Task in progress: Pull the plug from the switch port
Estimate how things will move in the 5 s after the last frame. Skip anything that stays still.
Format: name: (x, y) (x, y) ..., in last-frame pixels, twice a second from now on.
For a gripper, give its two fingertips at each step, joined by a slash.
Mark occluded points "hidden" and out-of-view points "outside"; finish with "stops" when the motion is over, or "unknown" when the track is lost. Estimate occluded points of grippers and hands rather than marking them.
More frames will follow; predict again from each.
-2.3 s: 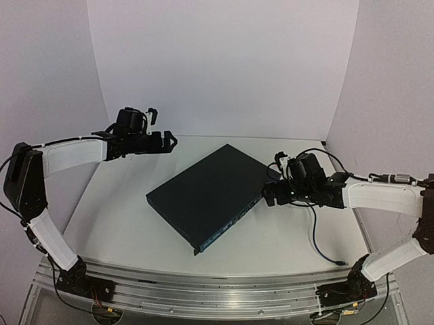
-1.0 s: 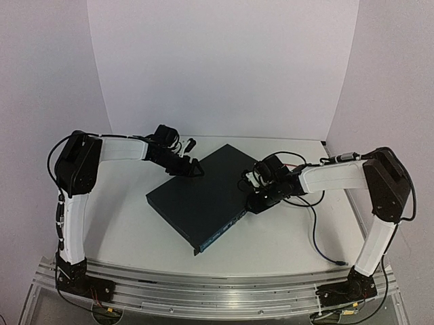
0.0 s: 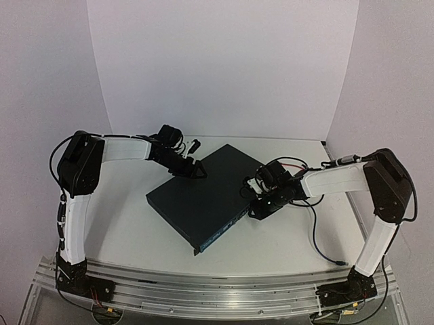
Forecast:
robot's right gripper: (250, 215)/(254, 212) (248, 211)/(252, 209) (247, 211)/(250, 208) (247, 211)/(250, 209) (247, 211)/(249, 209) (248, 210)/(249, 209) (248, 210)/(249, 209) (249, 210)/(250, 210) (256, 220)/(260, 219) (253, 212)/(262, 208) (250, 211)/(257, 207)

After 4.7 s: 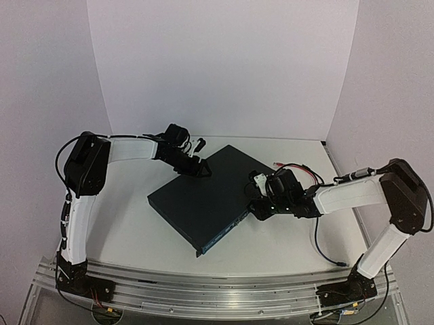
robot's right gripper: (248, 207)/(256, 203) (252, 213)/(259, 209) (251, 212)/(256, 209) (250, 212)/(253, 210) (249, 212)/(252, 210) (249, 212)/(251, 211) (249, 212)/(251, 211) (251, 212)/(252, 211) (254, 215)/(255, 214) stops

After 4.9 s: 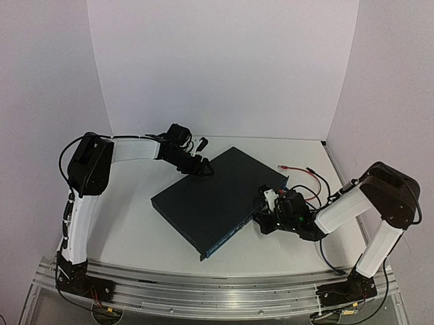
silver transceiver plug: hidden hidden (260, 217) (278, 224) hidden (298, 234) stops
robot's right gripper: (255, 216)/(255, 216) (257, 217)/(257, 217) (262, 221)/(262, 221) (285, 231)/(286, 231) (293, 242)/(305, 238) (275, 220)/(296, 212) (265, 216)/(283, 209) (259, 211)/(271, 206) (258, 212)/(263, 209) stops

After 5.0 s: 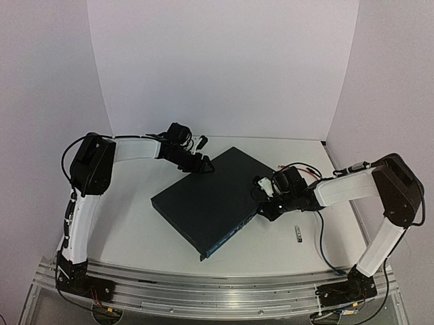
robot's right gripper: (258, 211)/(261, 208) (258, 211)/(261, 209) (260, 210)/(261, 209) (261, 209)/(261, 209) (271, 223)/(271, 222) (260, 215)/(277, 209) (261, 207)/(283, 204) (259, 210)/(281, 205) (259, 212)/(281, 206) (260, 211)/(283, 205) (260, 211)/(284, 209)

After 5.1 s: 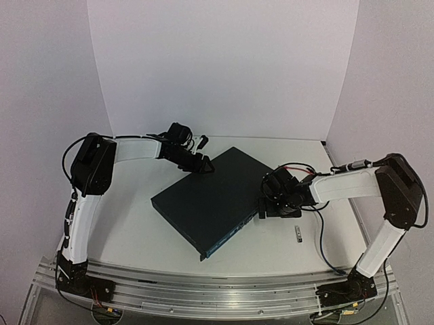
robot's right gripper: (262, 211)/(287, 210) (272, 208)/(297, 211) (264, 205)/(288, 208) (263, 206)/(287, 211) (263, 205)/(287, 213) (262, 206)/(285, 215) (262, 207)/(284, 218) (262, 207)/(282, 221) (262, 208)/(283, 222) (260, 215)/(284, 219) (256, 216)/(268, 210)

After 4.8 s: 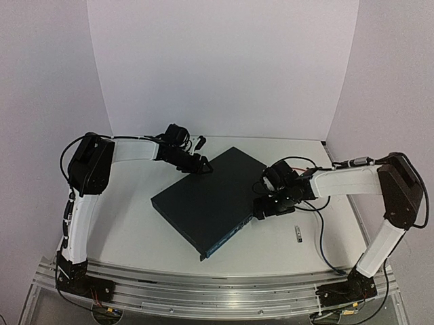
silver transceiver plug: hidden hidden hidden hidden (274, 220) hidden hidden (280, 233) stops
robot's right gripper: (255, 214)/(275, 209) (256, 214)/(264, 209) (257, 213)/(262, 209) (260, 211)/(260, 210) (271, 221)/(272, 221) (283, 232)/(284, 232) (277, 238)/(291, 232) (272, 208)/(286, 204) (270, 198)/(279, 196) (270, 200)/(277, 197) (270, 199)/(274, 197)

